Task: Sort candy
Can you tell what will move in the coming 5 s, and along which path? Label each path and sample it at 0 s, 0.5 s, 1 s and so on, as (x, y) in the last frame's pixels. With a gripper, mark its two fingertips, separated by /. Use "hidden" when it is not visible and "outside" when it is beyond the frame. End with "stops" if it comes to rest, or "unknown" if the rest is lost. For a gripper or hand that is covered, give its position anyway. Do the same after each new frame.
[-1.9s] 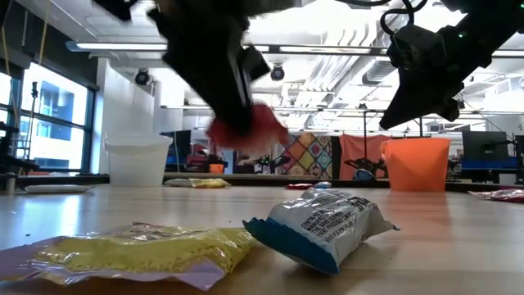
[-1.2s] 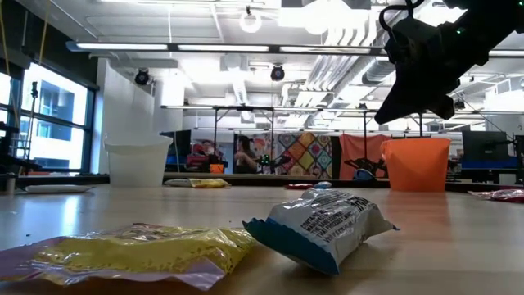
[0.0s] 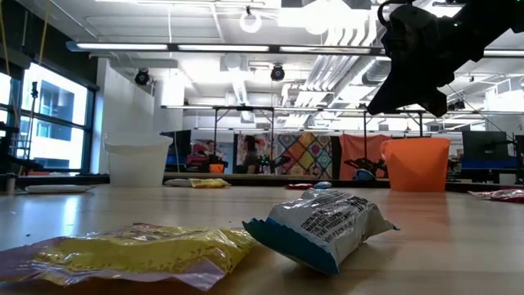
yellow candy packet: hidden hidden hidden hidden hidden hidden (368, 94) (393, 117) (404, 134) hidden hidden
robot's left gripper: outside outside (193, 11)/(193, 10) (240, 52)/(240, 52) (235, 43)/(235, 43) (235, 0)/(235, 0) (240, 53)/(240, 53) (219, 49)/(219, 49) (209, 48)/(209, 48) (202, 57)/(202, 57) (189, 71)/(189, 71)
robot's right gripper: (369, 112)/(369, 112) (456, 101)/(456, 101) outside outside outside outside (371, 95)/(371, 95) (400, 113)/(400, 113) (405, 143)/(405, 143) (407, 152)/(417, 150) (369, 110)/(383, 111)

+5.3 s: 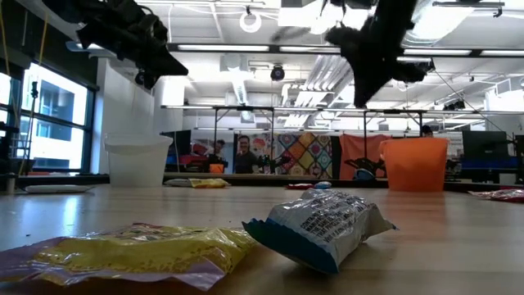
white and blue candy bar: (59, 188) (59, 188) (59, 188) (59, 188) (59, 188) (86, 165) (131, 132) (145, 134) hidden hidden hidden
robot's left gripper: (187, 73)/(187, 73) (146, 128)/(146, 128) (105, 147)/(105, 147) (86, 185)/(88, 186) (82, 194)/(83, 195) (102, 170)/(102, 170) (152, 111)/(153, 111) (154, 127)/(154, 127) (150, 131)/(154, 131) (196, 104)/(200, 101) (203, 158)/(208, 156)
robot's right gripper: (357, 106)/(358, 107) (351, 97)/(351, 97) (334, 114)/(334, 114) (334, 115)/(334, 115) (334, 115)/(334, 115) (332, 114)/(332, 114) (330, 113)/(330, 113) (328, 112)/(328, 112) (317, 105)/(317, 105) stops

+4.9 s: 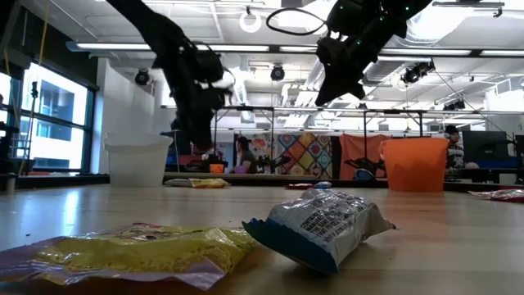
yellow candy packet: (210, 183) (210, 183) (210, 183) (218, 184) (219, 184) (220, 184) (229, 176) (246, 147) (263, 105) (283, 77) (286, 72)
robot's left gripper: (204, 151)/(209, 149) (195, 180)/(201, 181) (203, 187)/(206, 186) (221, 160)/(221, 160) (221, 160)/(224, 160) (214, 187)/(218, 188) (223, 185)/(223, 185) (249, 139)/(249, 139) (265, 104)/(265, 104) (289, 73)/(289, 73) (291, 68)/(291, 68)
robot's right gripper: (317, 105)/(317, 105) (317, 105)/(317, 105) (317, 105)/(317, 105) (317, 105)/(317, 105) (317, 105)/(317, 105) (317, 105)/(317, 105) (317, 105)/(317, 105) (309, 98)/(309, 98) (291, 77)/(292, 79) (282, 59)/(292, 74) (287, 62)/(288, 63)

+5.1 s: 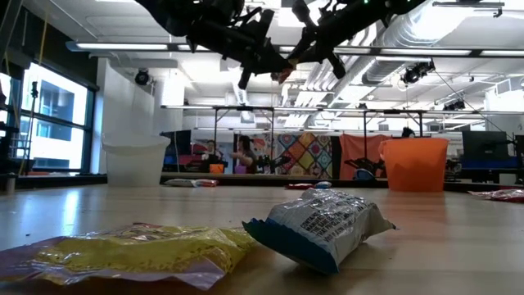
yellow candy packet: (287, 71) (326, 78) (394, 104) (420, 133) hidden hidden hidden hidden hidden hidden hidden
red candy packet: (300, 186) (300, 186) (300, 186) (300, 186) (300, 186) (300, 186) (299, 186) (299, 185) (296, 178) (282, 144) (268, 109)
robot's left gripper: (291, 68)/(291, 68) (291, 68)/(293, 63) (274, 77)/(274, 77) (270, 74)/(270, 74) (263, 77)/(263, 77) (260, 90)/(260, 90) (263, 87)/(263, 87) (263, 87)/(263, 87) (263, 87)/(263, 87) (256, 93)/(257, 91) (252, 96)/(258, 83)
robot's right gripper: (287, 61)/(288, 63) (309, 63)/(309, 63) (401, 97)/(401, 97) (406, 139)/(407, 139) (383, 124)/(396, 120) (306, 126)/(317, 132) (305, 177)/(318, 180) (303, 185)/(316, 189) (303, 186)/(303, 186) (285, 129)/(285, 129) (269, 89)/(269, 89)

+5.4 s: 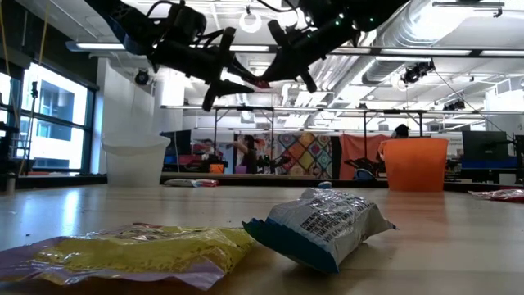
red candy packet: (257, 82) (249, 74) (178, 24) hidden hidden hidden hidden hidden hidden hidden hidden
white candy bar: (180, 183) (180, 183) (180, 183) (180, 183) (180, 183) (180, 183) (180, 183) (180, 183) (180, 183) (180, 181) (186, 159)
robot's left gripper: (254, 90)/(258, 82) (247, 76)/(248, 76) (171, 27)/(171, 27) outside outside outside (137, 45)/(137, 45) (187, 143)/(187, 143) (194, 169)/(190, 171) (191, 187)/(187, 190) (196, 180)/(195, 180)
robot's right gripper: (262, 80)/(262, 80) (261, 71)/(267, 80) (287, 69)/(292, 76) (298, 79)/(298, 79) (299, 80)/(299, 80) (299, 80)/(299, 80) (298, 78)/(298, 78) stops

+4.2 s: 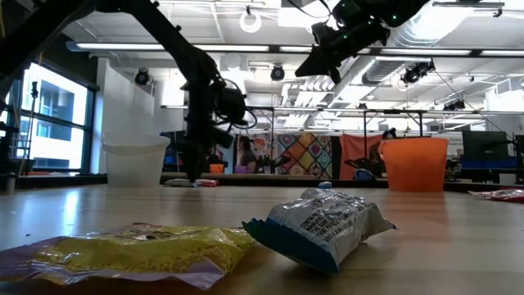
white candy bar: (180, 183) (180, 180) (189, 145) (183, 121) (166, 116) hidden hidden hidden hidden hidden hidden
robot's left gripper: (197, 177)/(193, 180) (191, 188)/(189, 189) (204, 163)/(204, 163) (197, 106)/(197, 106) (170, 121)/(170, 121) (157, 136)/(157, 136) (153, 141)/(153, 141) (151, 140)/(155, 140) (154, 107)/(157, 107) (192, 86)/(192, 86) (195, 92)/(195, 92)
robot's right gripper: (296, 75)/(296, 75) (296, 75)/(296, 75) (296, 75)/(296, 75) (296, 74)/(296, 74) (296, 73)/(296, 73) (296, 74)/(296, 74) (296, 74)/(296, 74) (296, 74)/(296, 74) (295, 73)/(295, 73) (291, 79)/(291, 79) (303, 87)/(303, 87)

